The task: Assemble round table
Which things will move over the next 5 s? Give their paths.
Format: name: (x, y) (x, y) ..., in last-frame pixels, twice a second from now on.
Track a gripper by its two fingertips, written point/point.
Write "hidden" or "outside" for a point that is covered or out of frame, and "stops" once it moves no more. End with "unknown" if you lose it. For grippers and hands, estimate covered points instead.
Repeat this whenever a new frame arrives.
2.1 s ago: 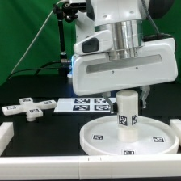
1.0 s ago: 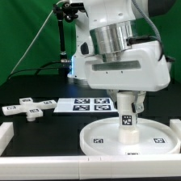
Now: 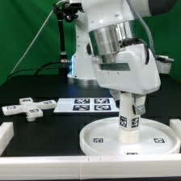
gripper: (124, 109)/(138, 113) (117, 110)/(142, 112) (118, 111)/(151, 107) (118, 113)/(149, 106) (127, 111)/(149, 101) (130, 112)/(142, 101) (138, 113)/(135, 103) (139, 114)/(127, 105) (135, 113)/(127, 107) (133, 114)/(132, 106) (127, 114)/(134, 107)

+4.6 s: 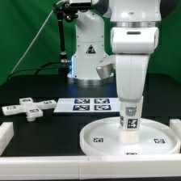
gripper: (132, 114)/(132, 106) (125, 114)/(134, 107) (123, 114)/(139, 108) (119, 113)/(139, 110) (119, 112)/(140, 111) (119, 111)/(138, 112) (124, 110)/(136, 114) (120, 110)/(143, 114) (116, 112)/(148, 111) (116, 116)/(148, 109) (117, 119)/(144, 109)

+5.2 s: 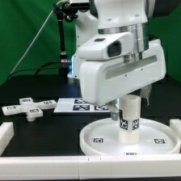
gripper: (121, 119)/(141, 107) (130, 118)/(139, 106) (136, 118)/(131, 106) (139, 119)/(126, 108) (133, 117)/(126, 110) (129, 118)/(128, 110) (123, 117)/(132, 110) (121, 116)/(136, 110) (116, 116)/(143, 111) (114, 117)/(144, 111) (121, 116)/(141, 111)

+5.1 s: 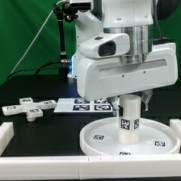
gripper: (122, 116)/(140, 111) (120, 115)/(140, 112) (119, 114)/(140, 114) (121, 112)/(137, 115) (124, 111)/(135, 116) (122, 110)/(141, 118) (126, 102)/(151, 105) (124, 98)/(152, 100) (110, 90)/(140, 90) (88, 90)/(119, 86) (87, 92)/(117, 86)

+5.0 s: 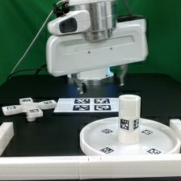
gripper: (87, 92)/(117, 86) (73, 97)/(95, 89) (49, 97)/(67, 89) (32, 97)/(51, 88) (27, 100)/(43, 90) (26, 101)/(42, 91) (24, 102)/(36, 94) (25, 106)/(36, 97) (24, 109)/(36, 100) (21, 109)/(34, 100) (21, 111)/(34, 102)

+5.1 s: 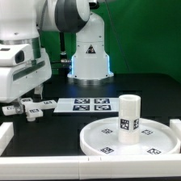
white cross-shaped table base: (30, 108) (30, 108) (30, 109) (44, 100) (79, 80) (91, 77) (106, 71) (126, 69) (134, 73) (132, 78) (131, 83)
gripper: (21, 112)/(35, 102) (22, 113)/(35, 103) (24, 111)/(33, 104) (38, 102)/(49, 95) (73, 80)/(87, 75) (83, 78)/(97, 72) (109, 68)/(124, 62) (113, 68)/(128, 62) (126, 73)/(140, 66) (125, 79)/(139, 72) (124, 84)/(137, 77)

